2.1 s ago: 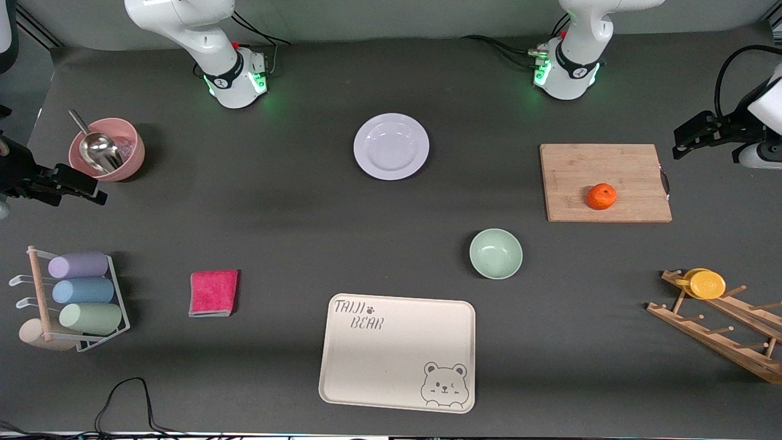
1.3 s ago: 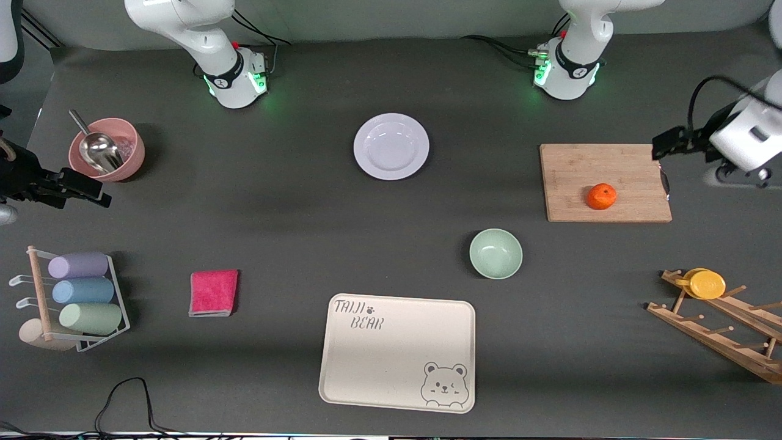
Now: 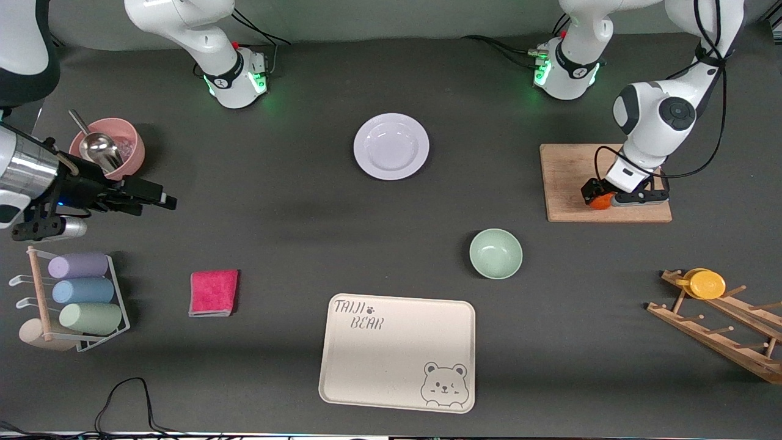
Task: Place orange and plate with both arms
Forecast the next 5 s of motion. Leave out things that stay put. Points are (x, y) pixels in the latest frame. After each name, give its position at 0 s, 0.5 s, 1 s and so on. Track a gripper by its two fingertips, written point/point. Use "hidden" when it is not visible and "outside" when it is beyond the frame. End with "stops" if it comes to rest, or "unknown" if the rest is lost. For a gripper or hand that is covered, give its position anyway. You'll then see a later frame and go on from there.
orange: (601, 197) (559, 175) (517, 153) (427, 147) (387, 155) stops
robot's left gripper: (588, 202)/(618, 200) (587, 199)/(611, 198) (514, 161)/(542, 159) (395, 138)/(421, 133) (375, 160)/(397, 155) (377, 159)/(400, 153) (393, 163)/(425, 153) (488, 175)/(531, 169) (622, 187)/(674, 183) (657, 181)/(708, 177) (661, 175)/(713, 172)
robot's right gripper: (142, 211)/(174, 205) (176, 215)/(197, 212) (191, 216)/(204, 214) (203, 220)/(215, 220) (240, 217)/(244, 221) (260, 191)/(260, 195) (270, 173)/(273, 172) (306, 165)/(310, 157) (330, 167)/(334, 158) (347, 160)/(352, 149) (350, 160)/(356, 145)

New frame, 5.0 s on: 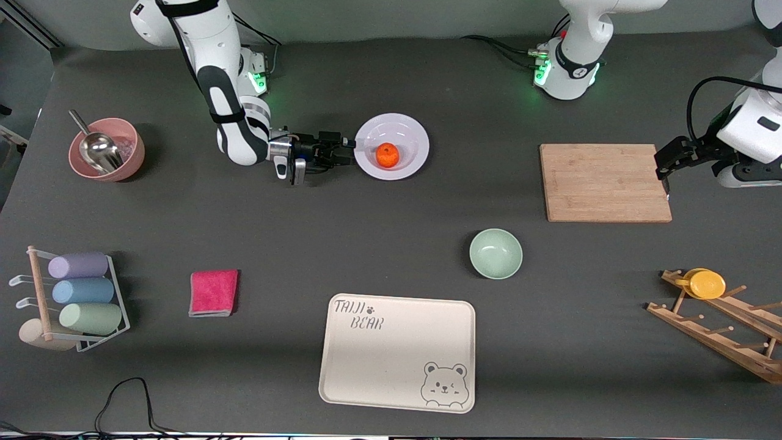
orange: (387, 155) (387, 155) (389, 154) (391, 154) (392, 155) (386, 175) (376, 219) (370, 298) (373, 345) (381, 357) (380, 358)
pale lavender plate: (391, 147) (391, 147) (393, 146) (395, 145) (397, 146) (392, 166) (383, 208) (378, 286) (382, 334) (390, 347) (389, 348)
robot's left gripper: (661, 175)/(713, 172) (668, 174)/(719, 170) (681, 172)/(729, 166) stops
robot's right gripper: (350, 160)/(356, 145) (358, 158)/(363, 143) (361, 159)/(365, 147) (364, 155)/(364, 154) (368, 152)/(368, 151) (362, 169)/(362, 168) (348, 212)/(348, 212) (336, 296)/(336, 296) (350, 346)/(350, 346) stops

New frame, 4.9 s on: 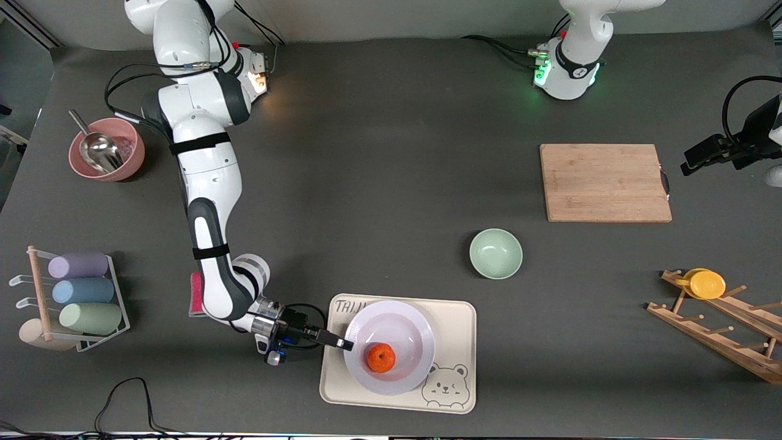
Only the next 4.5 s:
robot's right gripper: (353, 348)/(353, 348) (349, 352)/(350, 351) (332, 348)/(336, 346) (305, 323)/(319, 319) (245, 288)/(272, 276) (175, 257)/(211, 245) (131, 234)/(173, 224) (71, 223)/(118, 216) (91, 222)/(136, 212) (108, 216)/(154, 207)

